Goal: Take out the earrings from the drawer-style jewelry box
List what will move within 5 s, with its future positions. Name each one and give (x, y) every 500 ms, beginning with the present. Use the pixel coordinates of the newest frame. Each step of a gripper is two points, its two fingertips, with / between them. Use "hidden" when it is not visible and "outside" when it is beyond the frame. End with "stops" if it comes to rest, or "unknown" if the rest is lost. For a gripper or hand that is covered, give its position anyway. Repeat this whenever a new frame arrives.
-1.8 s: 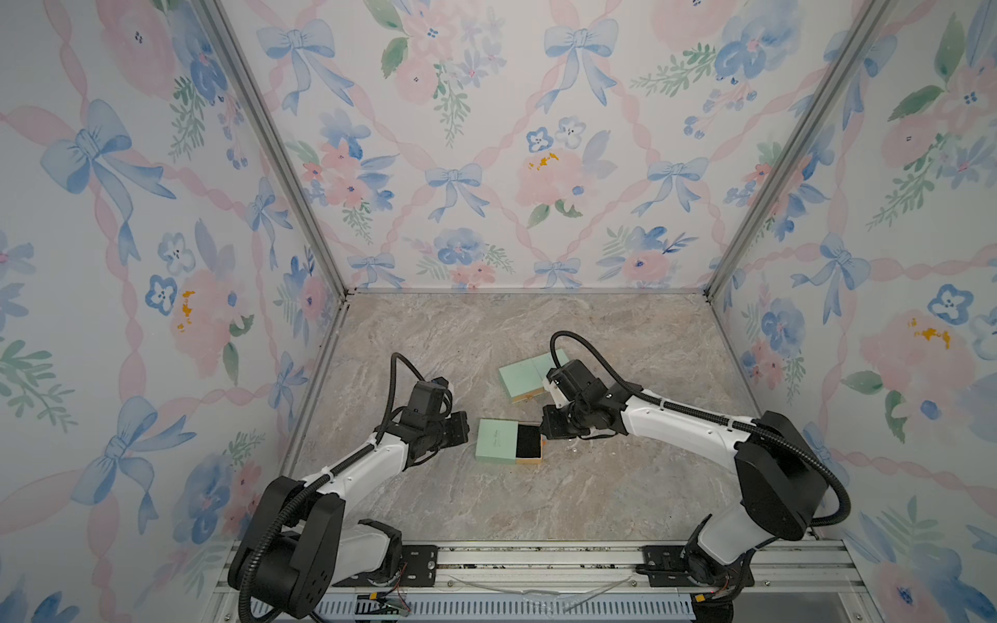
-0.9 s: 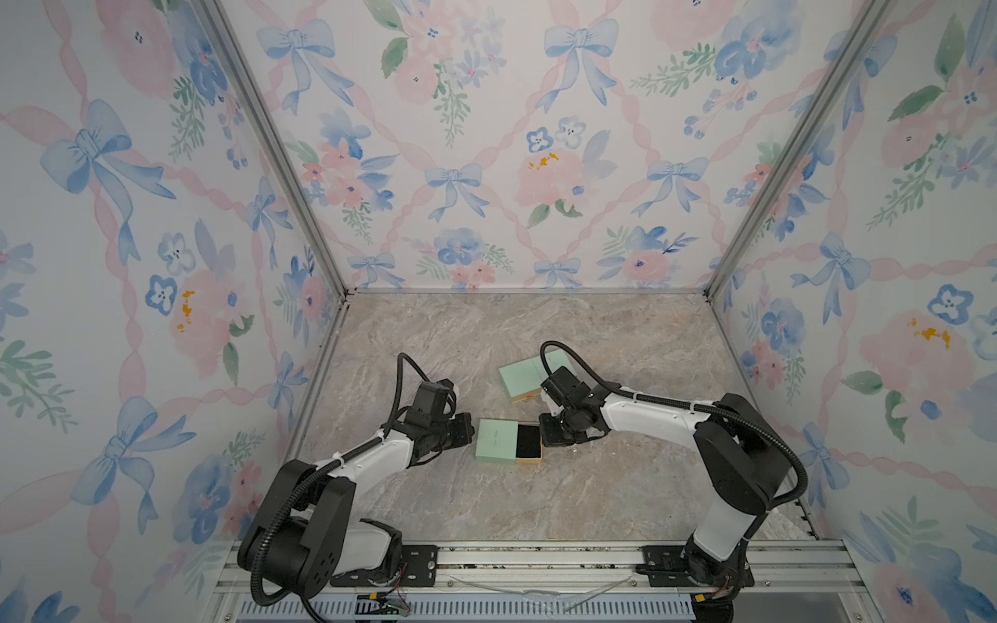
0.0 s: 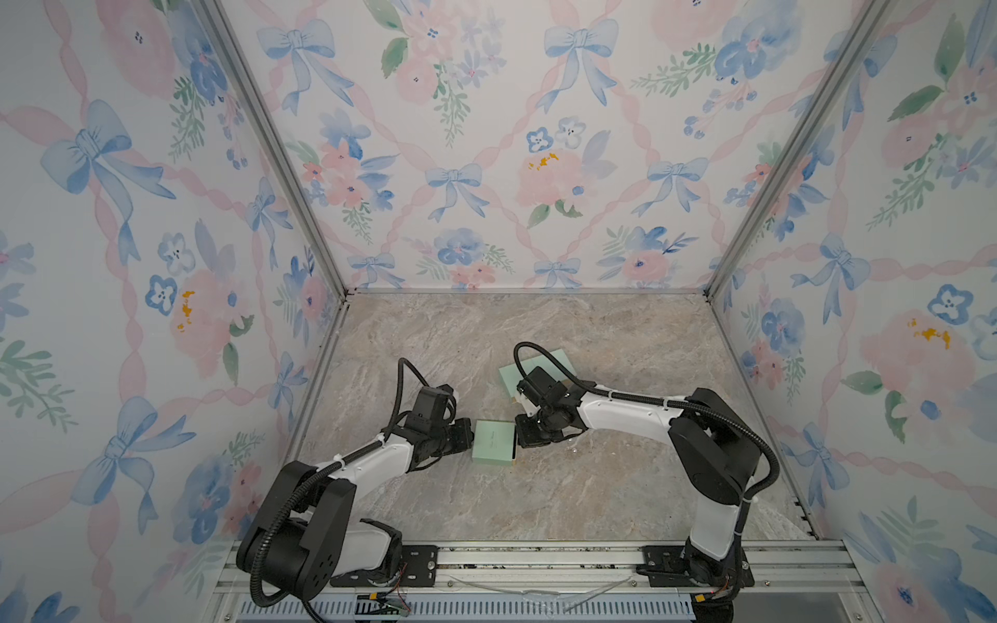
mint green drawer jewelry box: (494, 441) (486, 442) (463, 445) (453, 445) stops
left gripper: (472, 441)/(472, 433) (466, 444)/(466, 436) (447, 448)/(447, 440) (439, 448)/(439, 440) (436, 443)/(436, 434) (435, 438)/(435, 430) (457, 425)/(457, 418) (480, 413)/(480, 405) (495, 406)/(495, 398) stops
right gripper: (517, 444)/(516, 439) (506, 445)/(505, 441) (484, 447)/(483, 442) (475, 447)/(473, 442) (473, 444)/(471, 439) (477, 435)/(475, 430) (496, 399)/(495, 394) (516, 363)/(514, 358) (521, 350)/(519, 345) (517, 357)/(515, 353) (518, 366)/(517, 362)

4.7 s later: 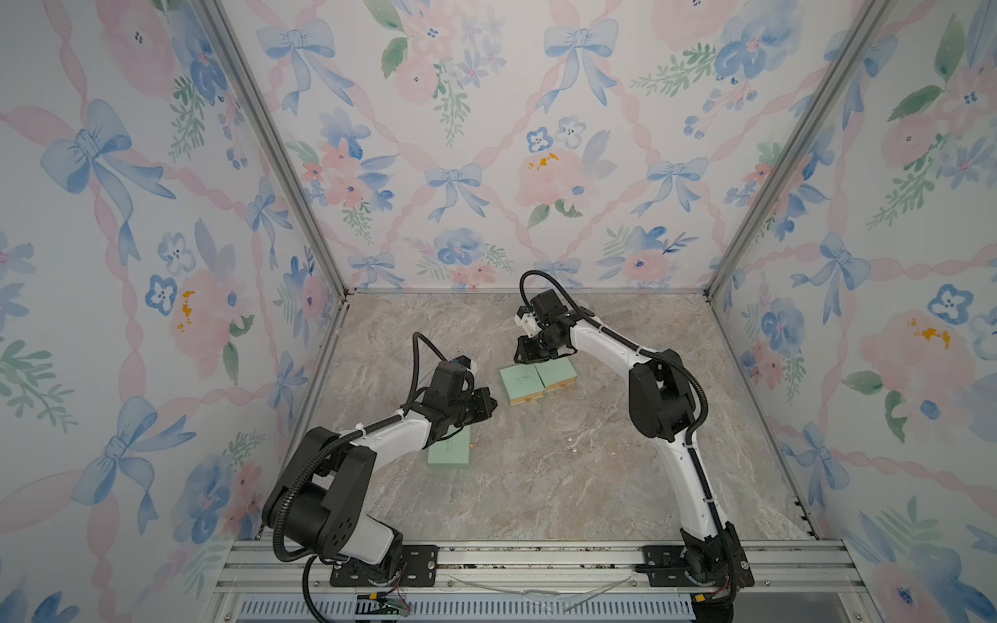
mint green drawer jewelry box: (522, 383) (524, 394) (525, 405) (526, 414) (523, 413) (520, 413) (515, 414) stops
right gripper: (516, 361)/(514, 357) (520, 370)/(518, 365) (525, 378)/(523, 373) (529, 389)/(527, 384) (533, 408)/(532, 403) (537, 427)/(536, 422) (536, 420)/(534, 415) stops

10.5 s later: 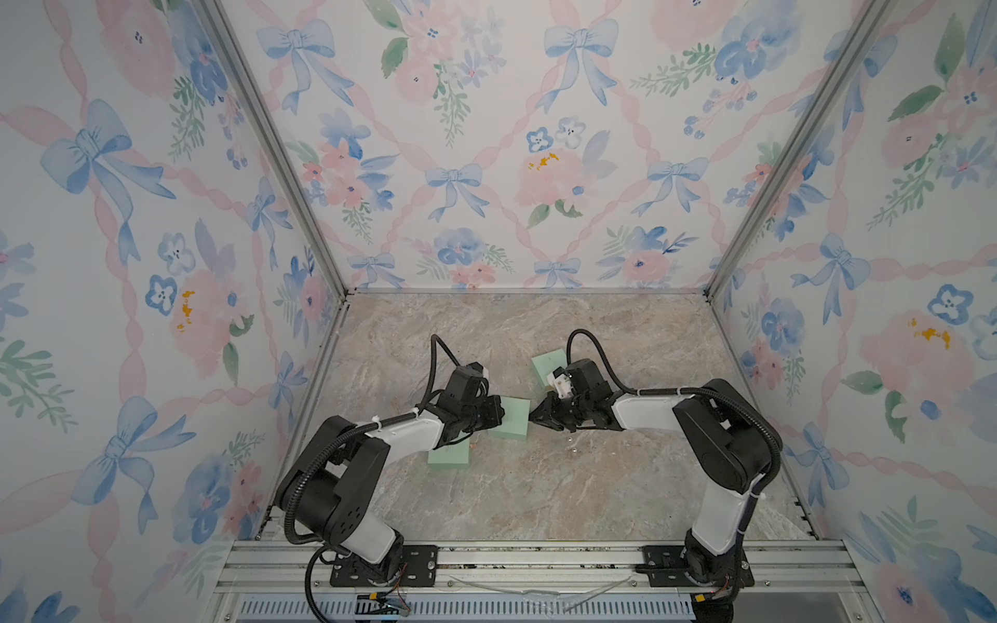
right gripper: (528, 421)/(528, 416) (528, 421)/(528, 416) (528, 421)/(528, 417) (529, 421)/(529, 417) (531, 421)/(531, 418) (536, 422)/(536, 419) (543, 422)/(543, 419) (545, 423)/(545, 420) (548, 424)/(548, 421) (552, 422)/(551, 416) (554, 413)/(552, 407)

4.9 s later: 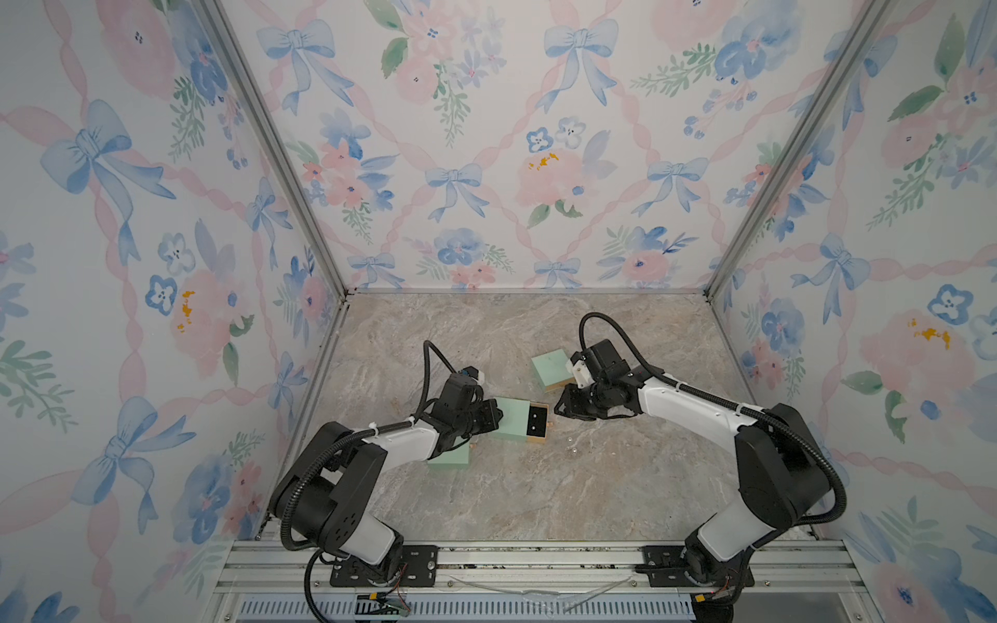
right gripper: (555, 414)/(553, 408) (550, 408)/(548, 403) (542, 417)/(540, 413) (536, 426)/(533, 421) stops

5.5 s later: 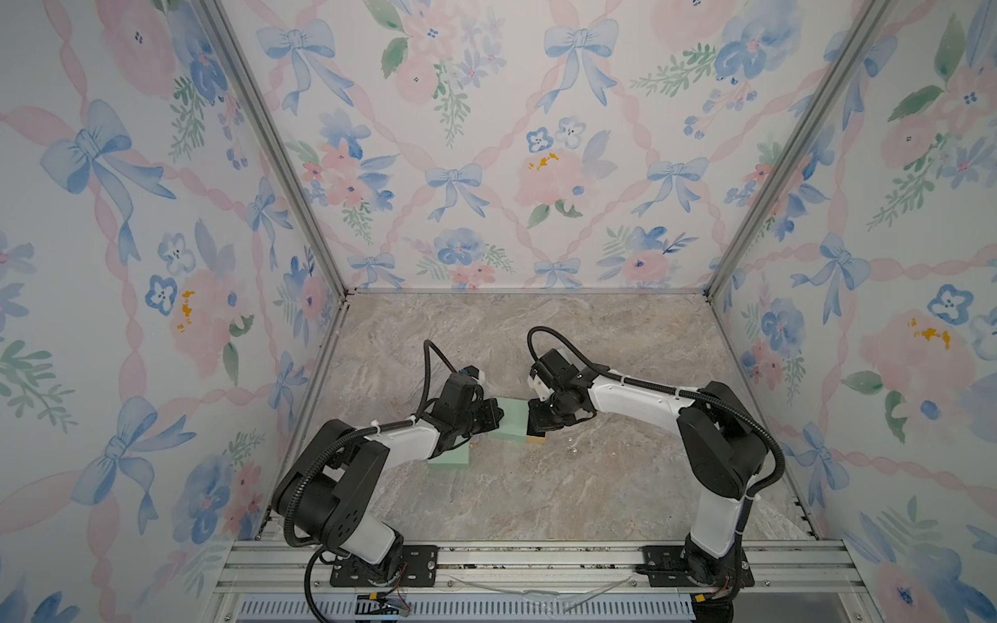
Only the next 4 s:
small silver earring: (534, 427) (536, 425) (560, 419) (572, 421) (569, 426) stops
right gripper: (534, 428)/(533, 425) (536, 427)/(534, 424) (560, 419)/(558, 416) (572, 421)/(571, 418) (569, 426)/(566, 423) (568, 426)/(565, 422) (559, 422)/(556, 417) (540, 418)/(537, 414) (535, 417)/(530, 413)

